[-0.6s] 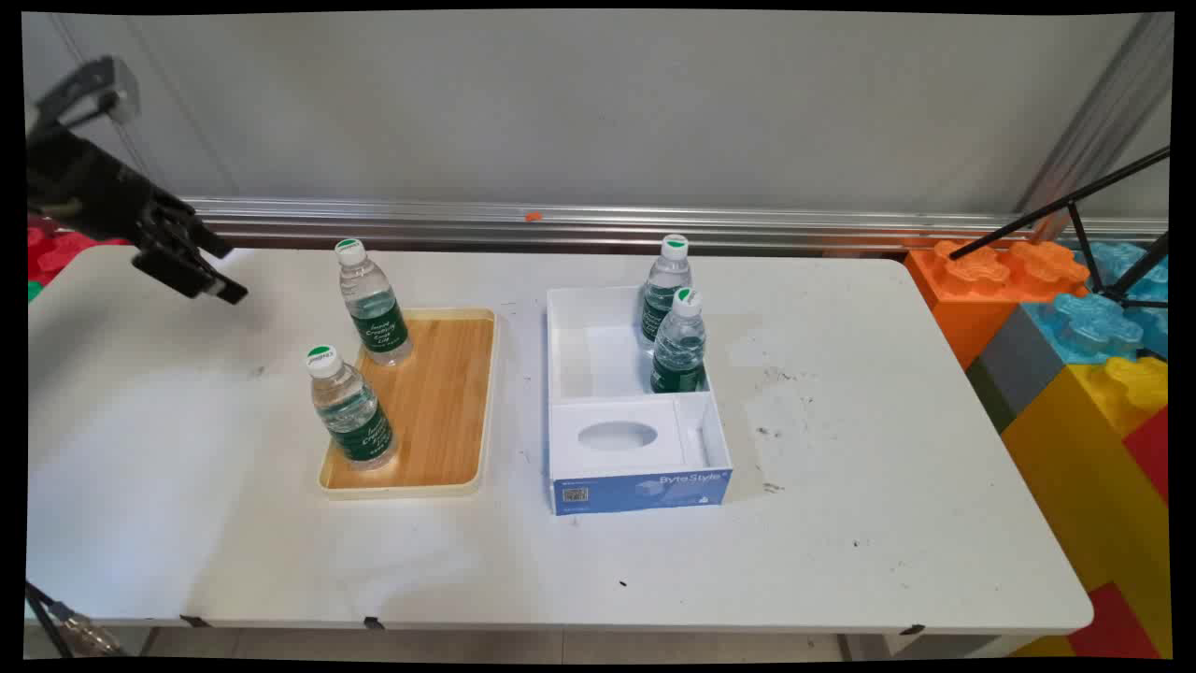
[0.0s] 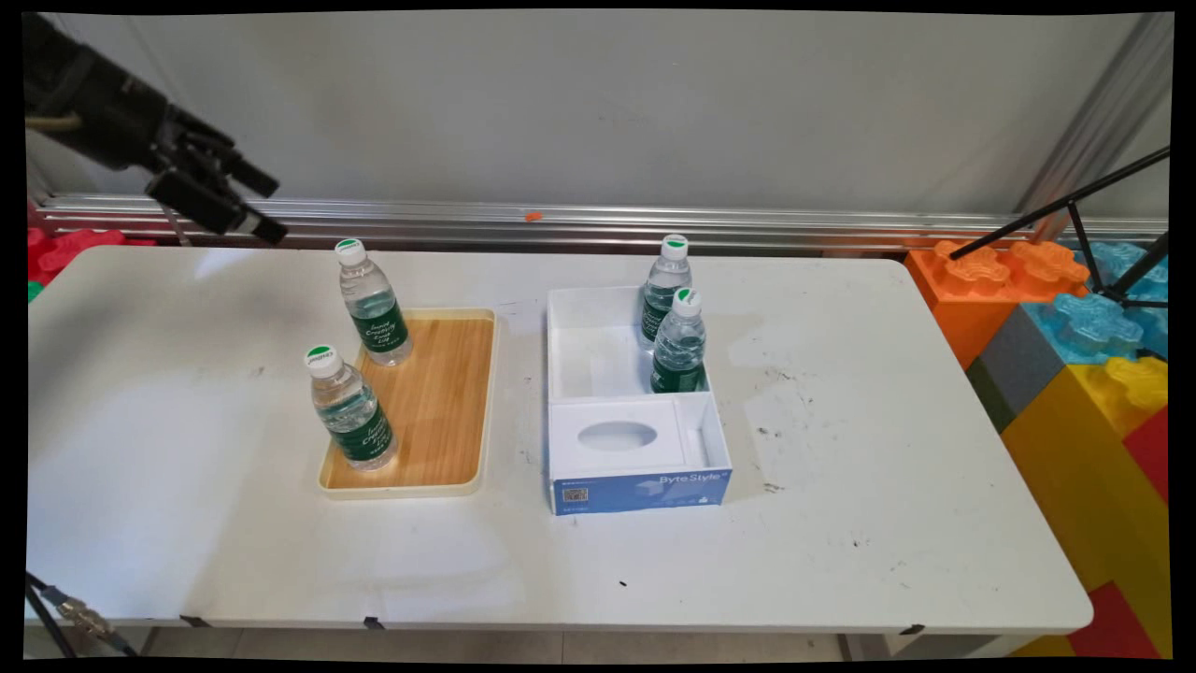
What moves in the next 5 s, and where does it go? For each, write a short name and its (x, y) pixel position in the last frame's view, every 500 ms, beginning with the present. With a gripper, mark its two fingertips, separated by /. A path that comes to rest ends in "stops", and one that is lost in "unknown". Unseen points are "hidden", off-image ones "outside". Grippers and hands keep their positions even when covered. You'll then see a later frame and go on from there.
black robot gripper: (282, 236)/(275, 187) (352, 252)/(346, 205) (422, 268)/(418, 223) (487, 290)/(480, 245) (532, 303)/(519, 260) (575, 315)/(556, 274) (604, 331)/(584, 291) (633, 347)/(610, 308) (656, 362)/(632, 321) (670, 367)/(652, 328) (685, 367)/(669, 331)

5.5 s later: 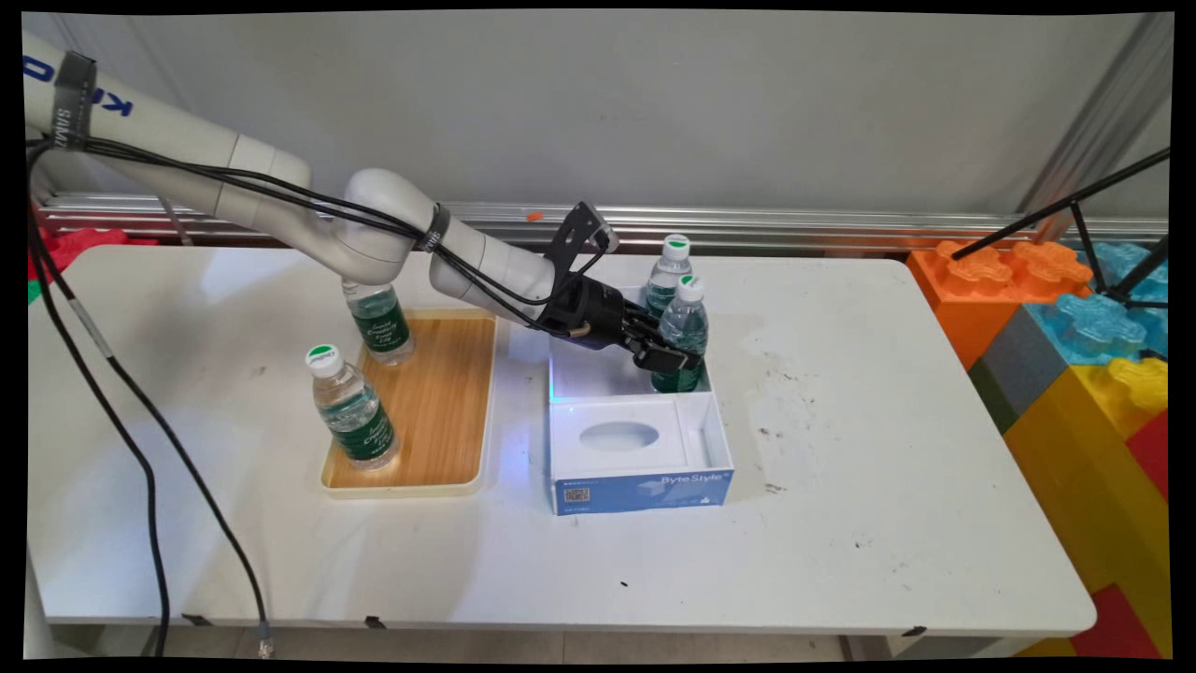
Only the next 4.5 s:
water bottle with green label: (682, 344) (679, 341) (665, 340) (653, 329) (646, 302) (619, 284) (561, 287) (526, 297) (500, 310) (467, 329)
black robot gripper: (699, 363)/(682, 331) (696, 361)/(679, 331) (682, 361)/(665, 330) (671, 351)/(654, 320) (664, 322)/(648, 293) (637, 304)/(623, 275) (577, 307)/(565, 277) (541, 315)/(530, 286) (513, 329)/(504, 301) (478, 348)/(470, 318)

